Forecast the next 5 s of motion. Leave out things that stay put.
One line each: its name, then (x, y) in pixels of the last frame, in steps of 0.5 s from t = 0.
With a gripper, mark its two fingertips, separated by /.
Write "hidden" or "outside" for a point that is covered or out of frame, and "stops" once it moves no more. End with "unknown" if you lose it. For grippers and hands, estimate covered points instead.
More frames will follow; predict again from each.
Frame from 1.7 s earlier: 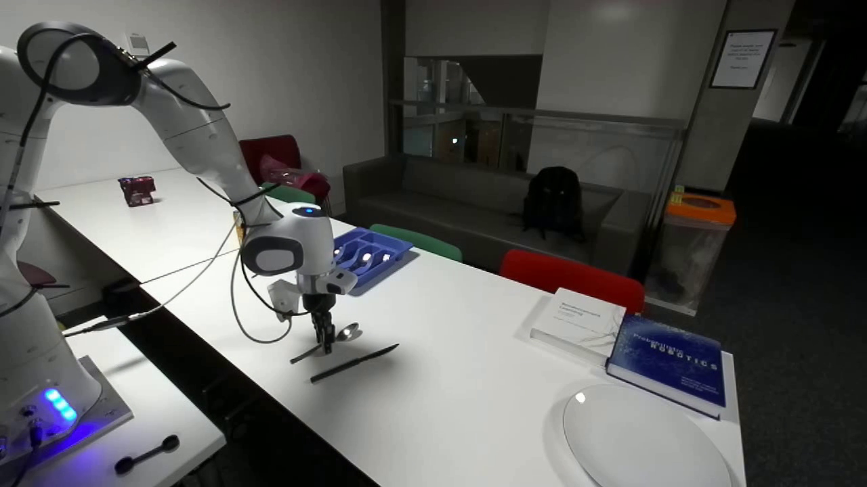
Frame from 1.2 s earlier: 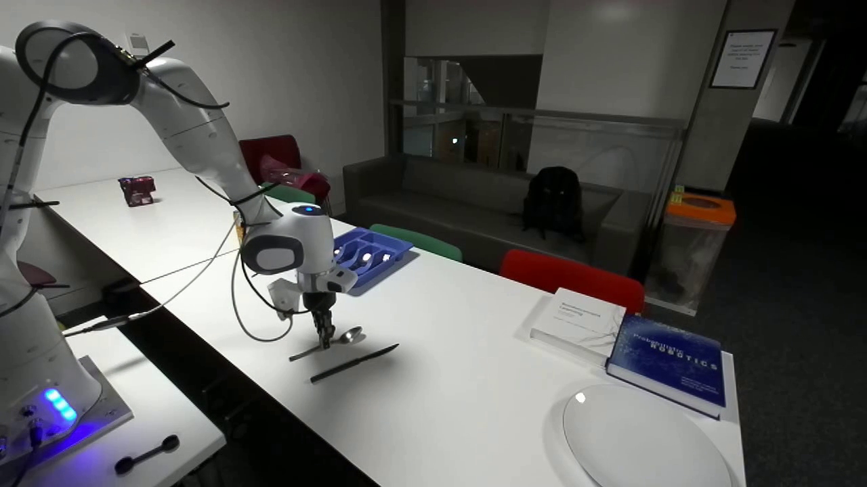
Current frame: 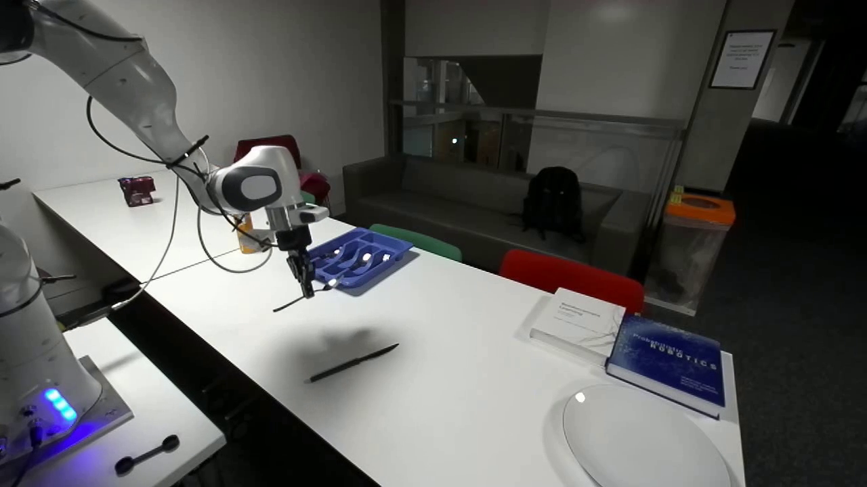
metal spoon: (308, 294) (297, 278) (287, 263) (287, 261) (297, 246) (314, 233) (328, 230) (340, 236) (345, 242) (347, 248) (347, 249)
gripper: (312, 297)/(310, 297) (289, 268)/(287, 267) (288, 264)/(287, 264) (289, 265)/(287, 264) (298, 250)/(297, 249) (317, 235)/(316, 235) (329, 231)/(328, 231) (342, 239)/(340, 239) (349, 245)/(347, 245) stops

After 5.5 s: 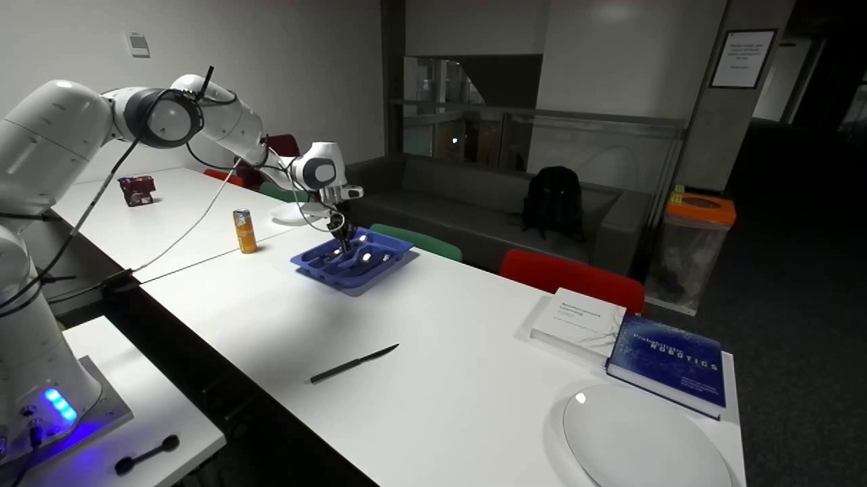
gripper: (348, 252)/(347, 252) (349, 255)/(347, 255) (353, 254)/(352, 254) (354, 261)/(353, 261) (359, 263)/(350, 262) (366, 247)/(348, 245) (369, 253)/(354, 247) (370, 285)/(359, 271) (357, 298)/(352, 279) (352, 304)/(348, 284) (351, 305)/(348, 286)

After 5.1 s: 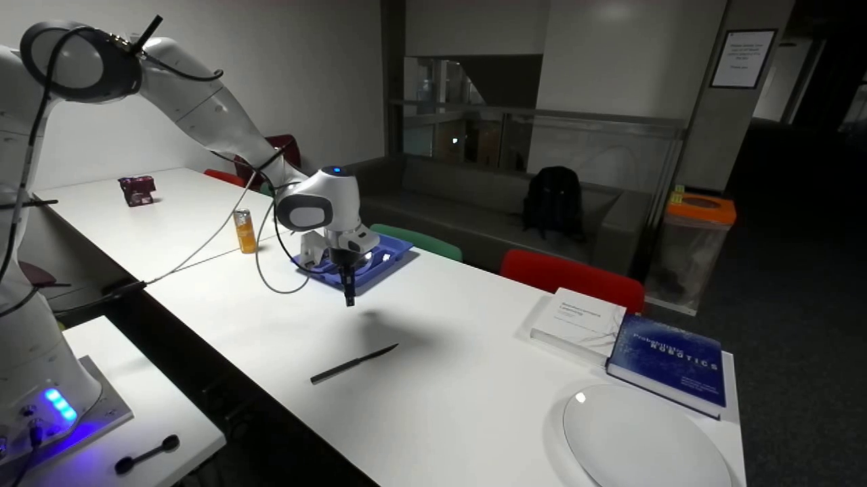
gripper: (351, 306)/(348, 287) (360, 311)/(359, 291) (354, 336)/(356, 313) (349, 357)/(349, 334) (352, 366)/(344, 345) (354, 361)/(339, 339) (354, 361)/(339, 339) (353, 362)/(338, 340) (354, 373)/(342, 347) (357, 385)/(346, 358) (356, 385)/(344, 359)

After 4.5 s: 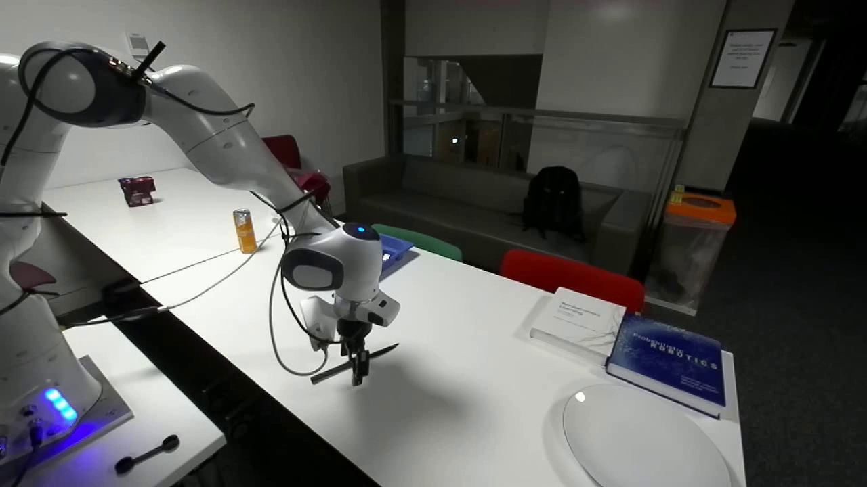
gripper: (357, 385)/(346, 358) (356, 385)/(344, 359) (354, 382)/(347, 367) (350, 375)/(350, 375) (352, 372)/(352, 372) (352, 371)/(351, 368) (351, 366)/(348, 359) (355, 378)/(345, 358) (353, 383)/(338, 361) stops

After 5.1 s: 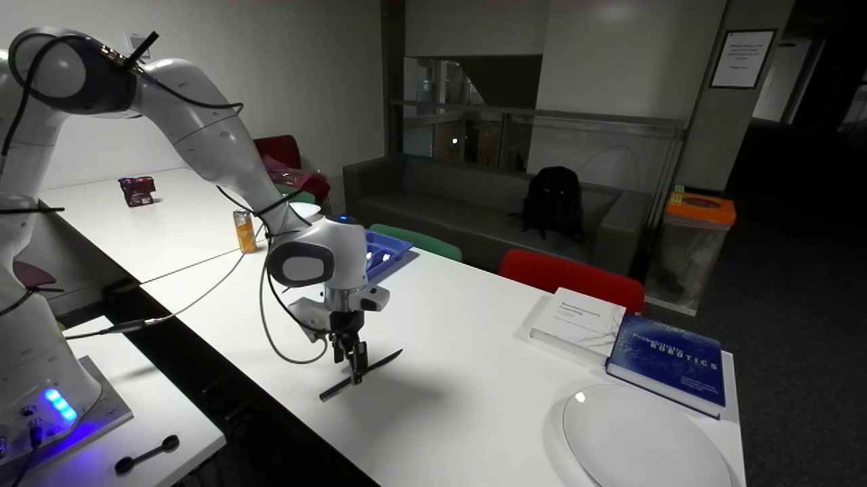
dark table knife: (360, 373) (360, 373) (360, 373) (360, 373) (360, 373) (361, 375) (362, 377) (363, 370) (363, 346) (363, 322) (344, 300)
gripper: (357, 384)/(340, 364) (360, 386)/(343, 365) (361, 389)/(344, 369) (367, 392)/(349, 371) (366, 393)/(347, 372) (361, 393)/(348, 379) (354, 388)/(351, 386) (354, 387)/(351, 384) (360, 366)/(357, 364) (354, 334)/(351, 332) (337, 308)/(334, 307)

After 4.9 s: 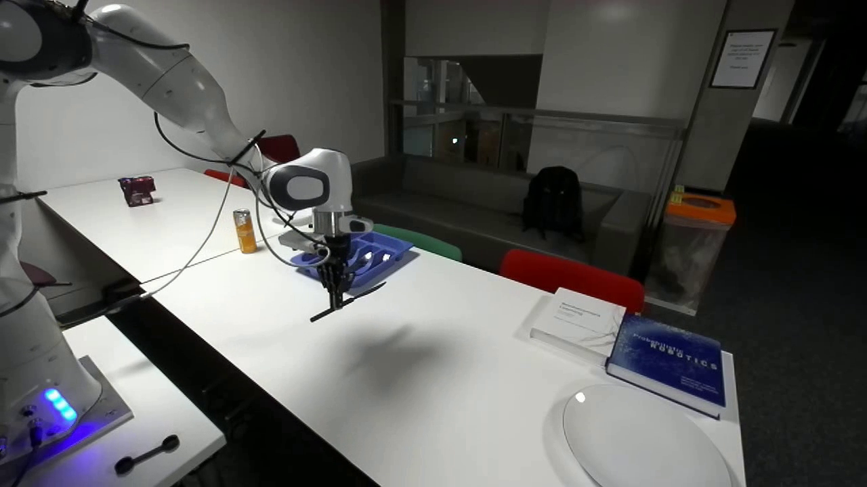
dark table knife: (347, 302) (326, 294) (317, 295) (316, 292) (308, 276) (302, 261) (308, 255) (314, 249) (317, 250) stops
gripper: (340, 310)/(337, 309) (321, 300)/(318, 299) (313, 300)/(310, 300) (312, 300)/(310, 300) (303, 279)/(301, 279) (298, 262)/(295, 261) (302, 240)/(300, 240) (311, 254)/(309, 253) (318, 254)/(316, 253) stops

